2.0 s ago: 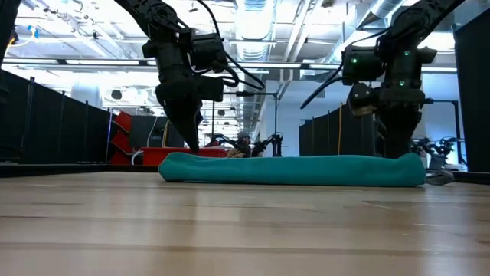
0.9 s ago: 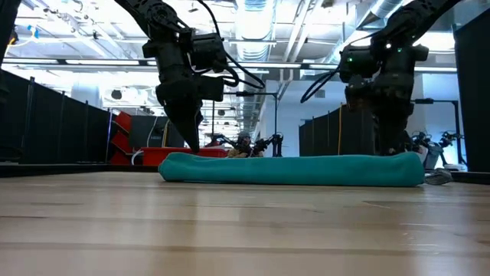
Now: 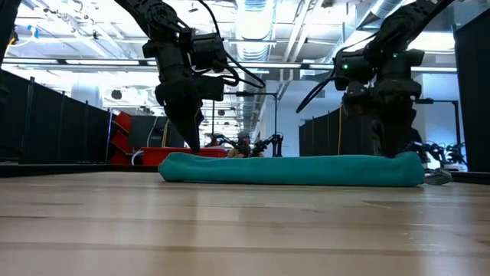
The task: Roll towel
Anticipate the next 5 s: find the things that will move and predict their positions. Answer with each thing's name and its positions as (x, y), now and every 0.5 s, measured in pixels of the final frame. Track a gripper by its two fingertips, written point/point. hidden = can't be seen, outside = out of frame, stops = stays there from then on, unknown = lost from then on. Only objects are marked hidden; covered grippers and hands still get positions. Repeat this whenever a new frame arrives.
rolled teal towel: (292, 170) (292, 169) (292, 169) (292, 169) (292, 169) (292, 169) (292, 169) (278, 169) (263, 169) stops
metal cutlery: (390, 176) (388, 176) (381, 175) (379, 174) (377, 174) (377, 174) (377, 174) (364, 174) (351, 174) stops
left gripper: (194, 152)/(197, 151) (194, 152)/(197, 151) (194, 152)/(197, 151) (195, 142)/(198, 141) (196, 132)/(198, 132) (191, 117)/(194, 116) (209, 166)/(212, 165) (188, 168)/(191, 166) (167, 169)/(171, 168) (178, 67)/(182, 66) (134, 69)/(137, 66)
right gripper: (392, 161)/(386, 162) (388, 156)/(385, 156) (384, 159)/(381, 158) (384, 140)/(382, 139) (384, 120)/(382, 120) (387, 114)/(384, 114) (385, 163)/(382, 162) (376, 163)/(373, 162) (367, 163)/(364, 163) (333, 61)/(331, 59) (377, 38)/(375, 35)

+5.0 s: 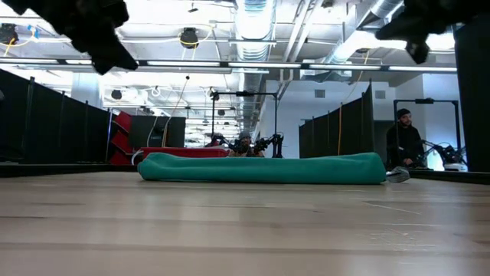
left gripper: (134, 69)/(137, 66) (136, 44)/(138, 40) (130, 37)/(130, 33) (124, 34)/(124, 31) (118, 33)/(119, 30) (112, 33)/(113, 29) (110, 35)/(111, 31) (110, 37)/(111, 33) (110, 49)/(111, 45) (113, 54)/(114, 51) (118, 59)/(119, 55)
right gripper: (377, 38)/(375, 35) (398, 1)/(397, 0) (401, 3)/(399, 2) (397, 16)/(396, 12) (392, 29)/(391, 25) (386, 42)/(386, 38) (387, 55)/(386, 52) (388, 66)/(387, 62) (384, 72)/(384, 68) stops

